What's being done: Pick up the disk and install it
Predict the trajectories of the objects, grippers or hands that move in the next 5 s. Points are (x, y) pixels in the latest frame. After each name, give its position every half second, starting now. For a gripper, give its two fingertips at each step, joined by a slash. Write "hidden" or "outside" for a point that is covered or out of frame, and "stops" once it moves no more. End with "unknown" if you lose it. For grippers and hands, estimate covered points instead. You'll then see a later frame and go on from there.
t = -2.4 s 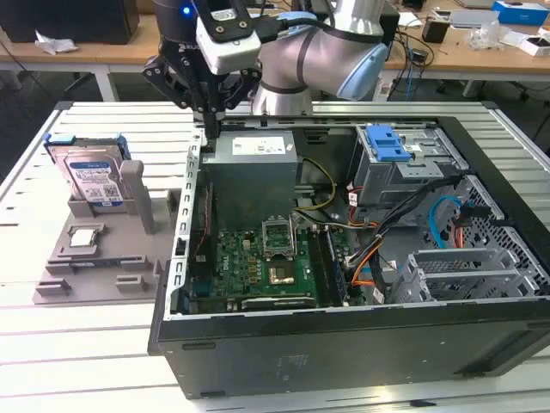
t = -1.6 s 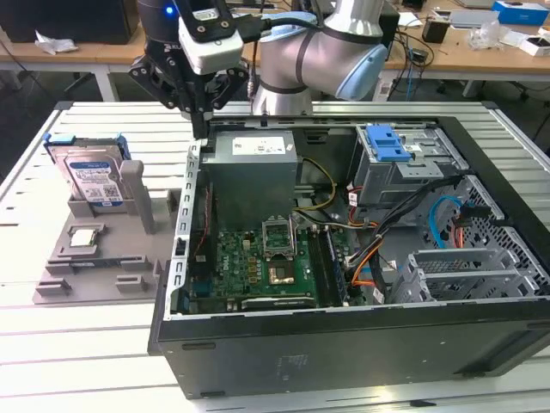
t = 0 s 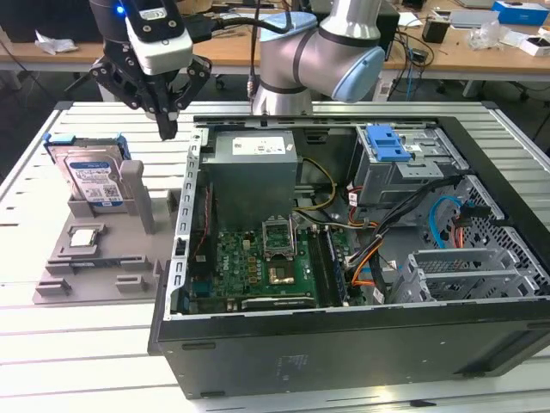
black robot gripper: (165, 139)/(172, 138) (157, 139)/(164, 138) (147, 140)/(154, 138) (138, 140)/(145, 139) (129, 140)/(136, 139) (122, 140)/(129, 139) (116, 140)/(123, 139) (109, 140)/(116, 139) (103, 140)/(110, 139) (95, 140)/(102, 139) (87, 140)/(94, 139)

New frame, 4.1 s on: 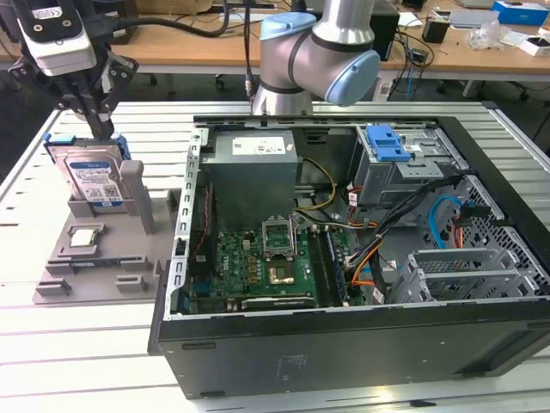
black robot gripper: (101, 140)/(108, 139) (94, 140)/(100, 139) (86, 141)/(93, 139) (78, 141)/(85, 139) (72, 141)/(79, 139) (66, 141)/(73, 139) (60, 141)/(67, 139) (54, 141)/(61, 139) (48, 141)/(55, 139) (42, 141)/(49, 139) (36, 141)/(43, 139)

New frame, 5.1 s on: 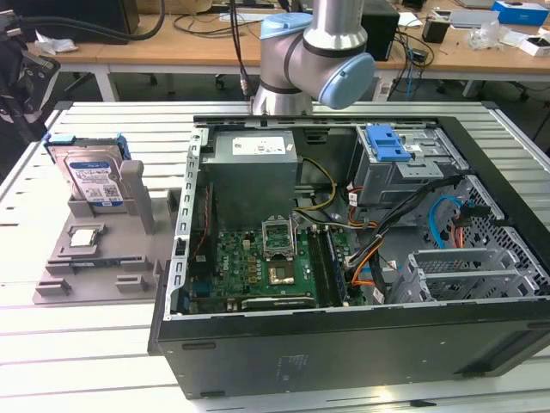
black robot gripper: (33, 141)/(40, 139) (26, 141)/(33, 139) (24, 138)/(31, 136) (25, 133)/(32, 132) stops

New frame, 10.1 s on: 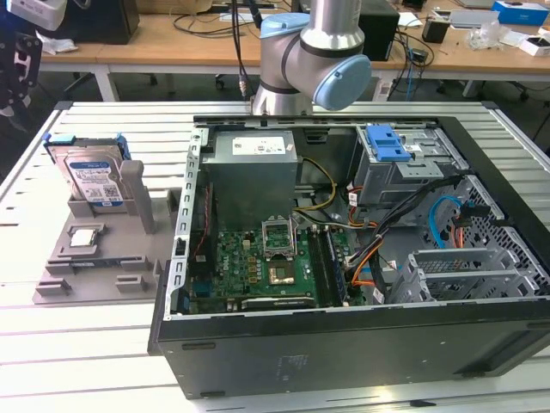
black robot gripper: (23, 132)/(29, 130) (23, 132)/(28, 130) (22, 132)/(27, 130) (21, 132)/(27, 130) (21, 132)/(26, 129) (20, 132)/(25, 129) (10, 140)/(33, 121) (10, 140)/(36, 120) (19, 136)/(44, 116) (30, 132)/(54, 112) (41, 135)/(62, 114)

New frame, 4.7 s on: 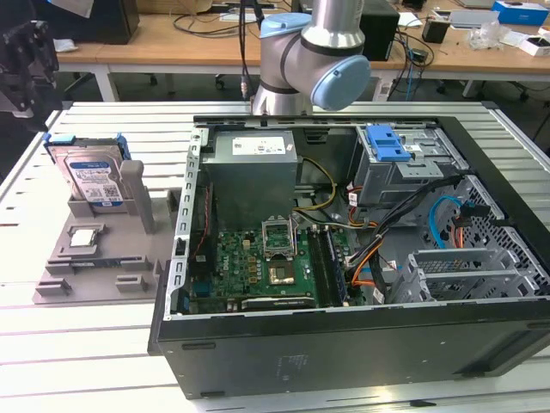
black robot gripper: (36, 132)/(58, 111) (45, 137)/(65, 116) (51, 141)/(69, 120) (57, 145)/(72, 124) (62, 151)/(77, 129) (68, 157)/(81, 135) (73, 163)/(84, 141) (76, 168)/(86, 147) (79, 172)/(87, 152) (80, 170)/(86, 157) (81, 169)/(85, 158)

